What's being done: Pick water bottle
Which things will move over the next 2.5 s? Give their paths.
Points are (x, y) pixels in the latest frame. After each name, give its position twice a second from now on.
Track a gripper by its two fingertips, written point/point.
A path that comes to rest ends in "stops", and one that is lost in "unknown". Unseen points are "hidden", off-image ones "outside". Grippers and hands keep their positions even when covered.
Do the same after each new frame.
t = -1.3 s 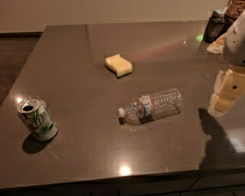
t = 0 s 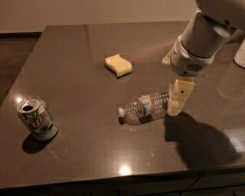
clear plastic water bottle: (151, 104) (151, 104) (151, 104) (150, 103) (152, 90) (155, 75)
robot gripper: (172, 114)/(163, 62) (168, 113)/(160, 73) (164, 112)/(156, 83) (161, 110)/(153, 92) (165, 95)/(157, 80) (169, 82)/(161, 64)

